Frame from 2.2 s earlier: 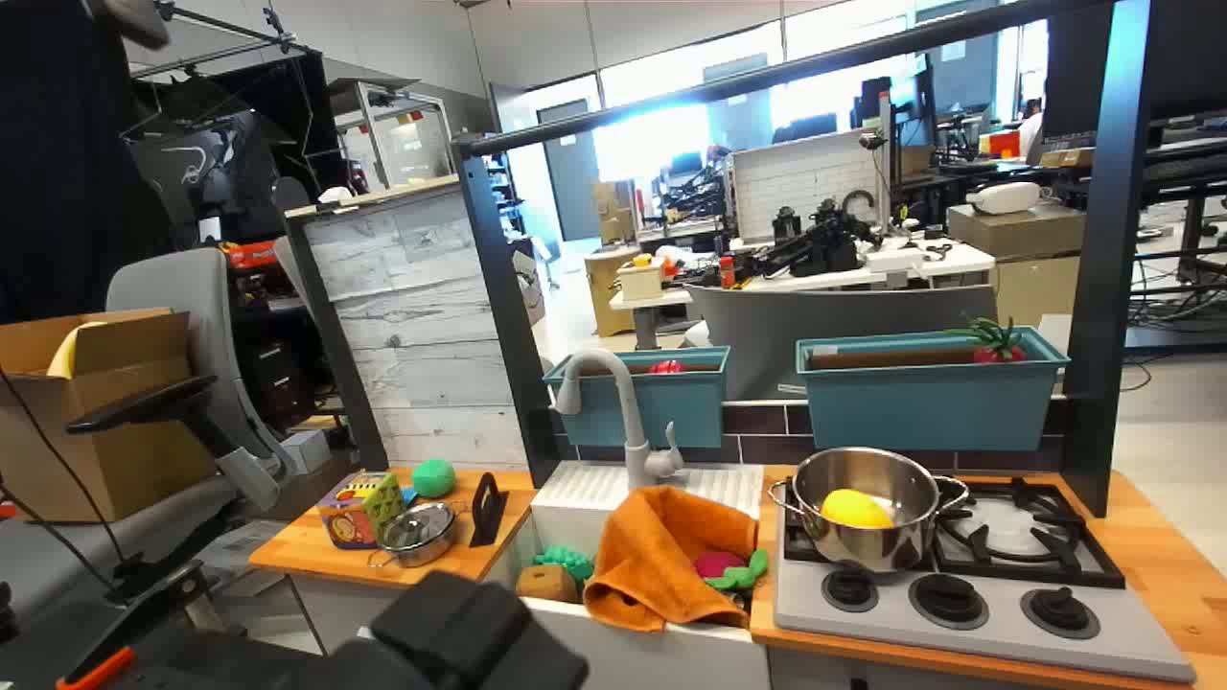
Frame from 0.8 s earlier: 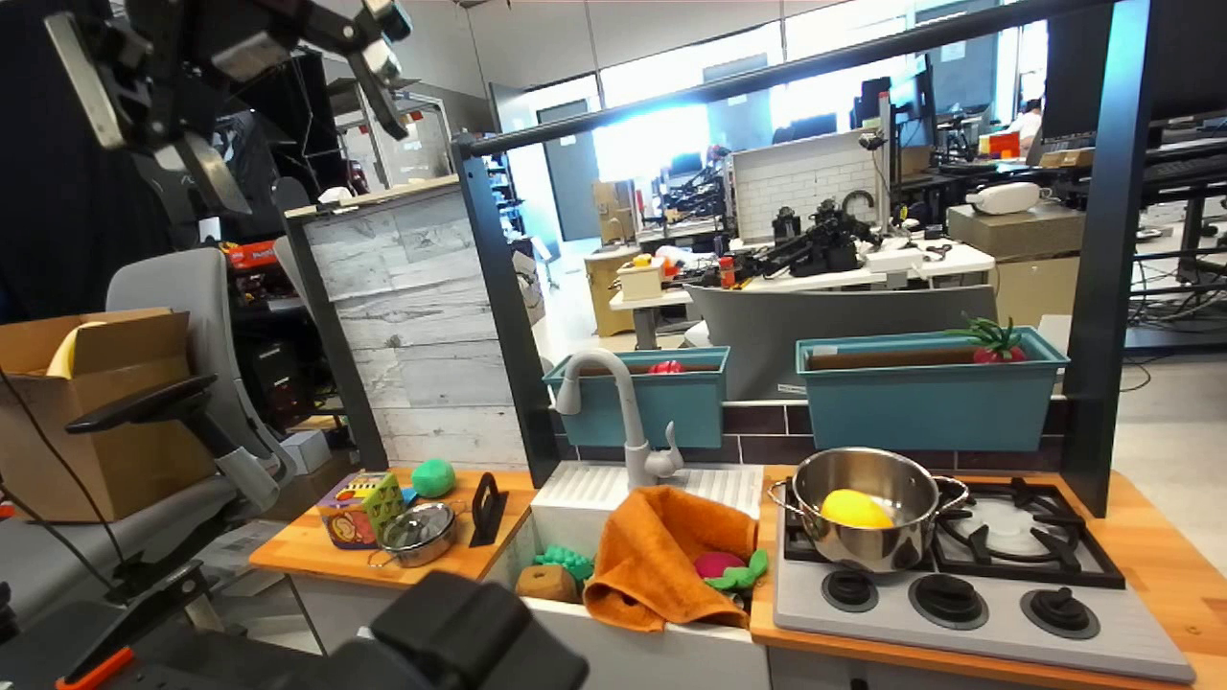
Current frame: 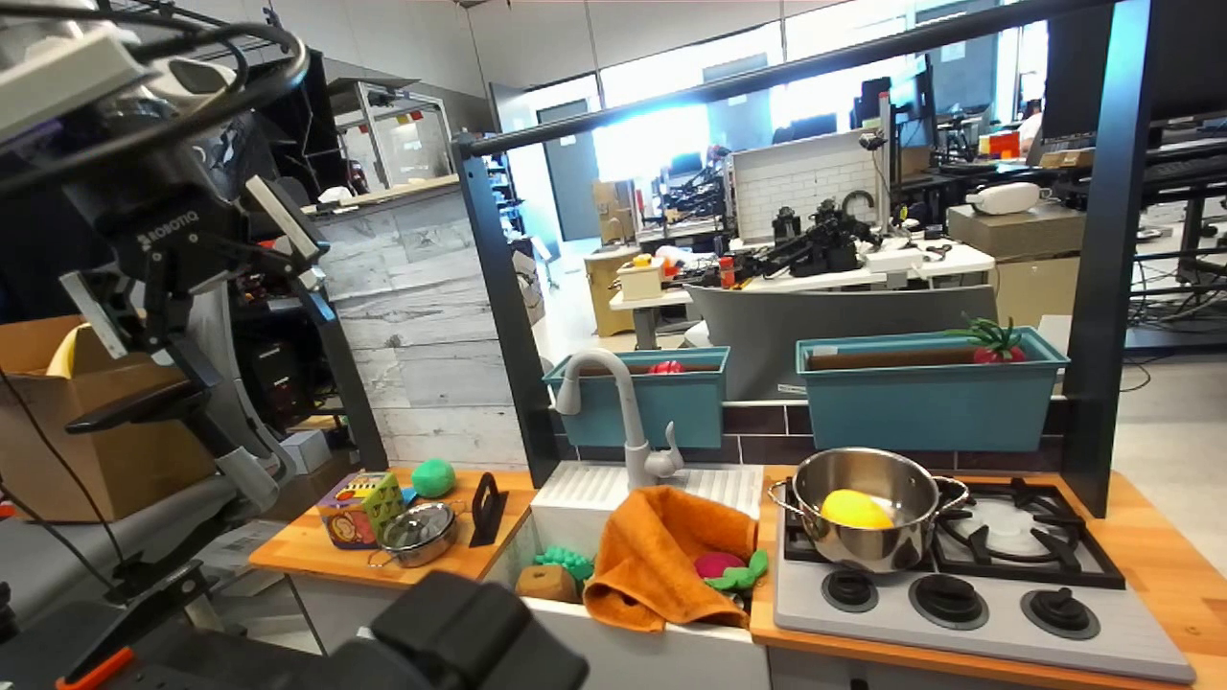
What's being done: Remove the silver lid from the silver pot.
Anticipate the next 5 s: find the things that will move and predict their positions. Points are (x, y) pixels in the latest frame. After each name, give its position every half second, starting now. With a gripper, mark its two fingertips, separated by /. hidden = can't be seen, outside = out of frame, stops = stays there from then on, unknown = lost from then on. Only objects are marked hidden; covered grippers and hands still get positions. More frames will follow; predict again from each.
silver lid: (416, 525) (416, 525) (416, 525) (416, 525) (416, 525) (412, 527) (407, 529) (401, 531) (407, 526) (430, 518) (442, 514)
small silver pot: (418, 537) (418, 537) (418, 537) (418, 537) (418, 537) (414, 538) (408, 539) (403, 540) (409, 536) (431, 527) (443, 523)
gripper: (328, 319)/(224, 379) (367, 369)/(279, 418) (429, 434)/(353, 480) (444, 511)/(375, 546) (450, 524)/(386, 556) (446, 507)/(385, 538) (454, 511)/(394, 542) (444, 519)/(404, 540) (446, 511)/(418, 526) (470, 482)/(443, 497) (482, 486)/(455, 500)

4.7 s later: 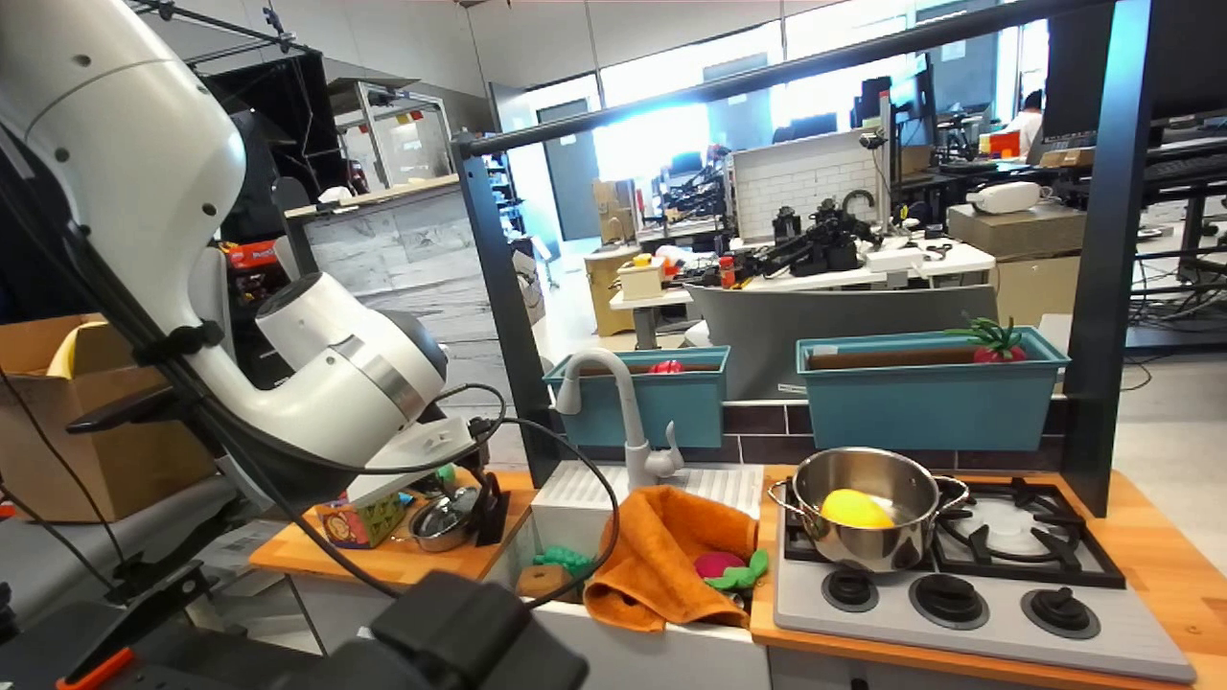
silver lid: (441, 514) (442, 514) (443, 514) (449, 511) (456, 507) (454, 504) (454, 500) (451, 485) (424, 485) (396, 486) (361, 501)
gripper: (482, 479)/(455, 494) (480, 494)/(448, 512) (468, 495)/(409, 527) (460, 491)/(403, 523) (462, 490)/(430, 508) (461, 490)/(450, 496) (462, 488)/(451, 494) (465, 470)/(455, 477) (433, 480)/(422, 488) (400, 467)/(390, 476) (367, 485)/(356, 493)

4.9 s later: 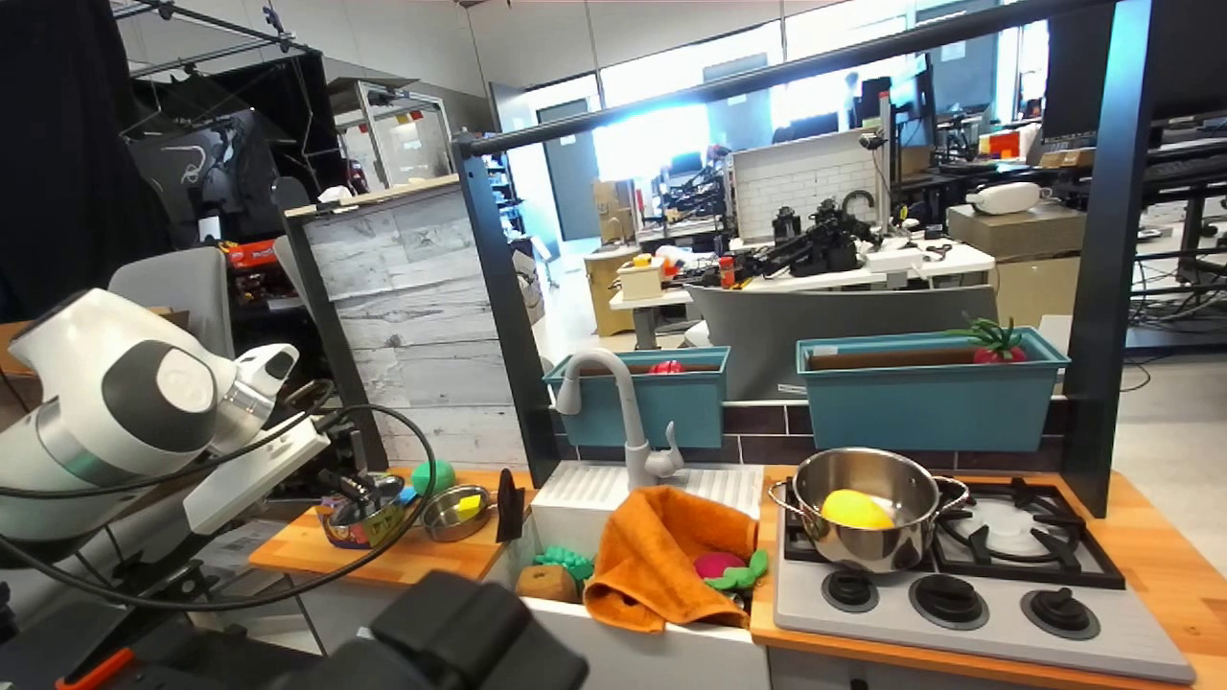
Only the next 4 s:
silver lid: (364, 500) (341, 504) (337, 500) (347, 510) (353, 516) hidden hidden hidden hidden
gripper: (370, 484)/(359, 493) (348, 488)/(336, 495) (343, 482)/(331, 488) (349, 486)/(336, 491) (369, 481)/(338, 491) (390, 484)/(324, 504) (495, 608)/(416, 619) (500, 627)/(420, 638) (500, 627)/(420, 638)

